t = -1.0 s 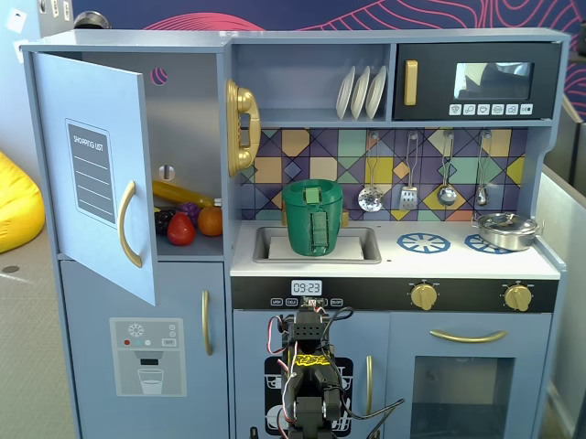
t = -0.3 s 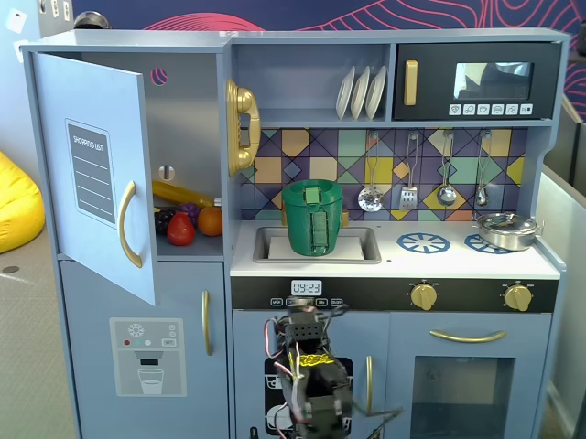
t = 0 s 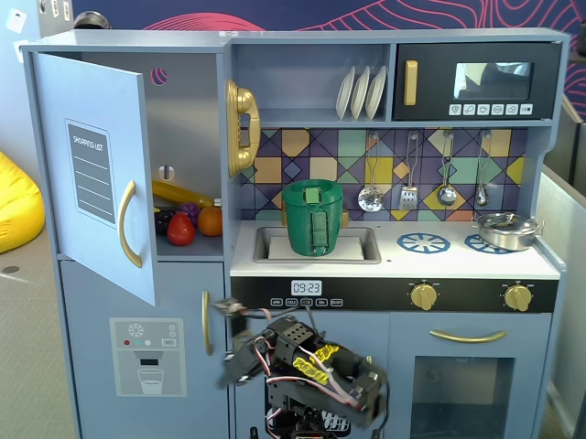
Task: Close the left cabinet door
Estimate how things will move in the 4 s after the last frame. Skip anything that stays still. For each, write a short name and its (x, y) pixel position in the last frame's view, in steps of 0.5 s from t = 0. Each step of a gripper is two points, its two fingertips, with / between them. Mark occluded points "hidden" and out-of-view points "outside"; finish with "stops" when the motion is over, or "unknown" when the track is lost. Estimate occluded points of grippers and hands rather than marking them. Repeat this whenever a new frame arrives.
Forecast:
blue cabinet door with shopping list: (95, 169) (95, 169) (95, 169) (113, 162) (131, 155) stops
black robot gripper: (223, 373)/(217, 384) (103, 351)/(99, 365) (65, 312)/(61, 324) (126, 278)/(122, 288) (187, 245)/(183, 252) (254, 290)/(248, 293) (298, 324)/(290, 324) (305, 342)/(298, 342) (309, 353)/(302, 353)

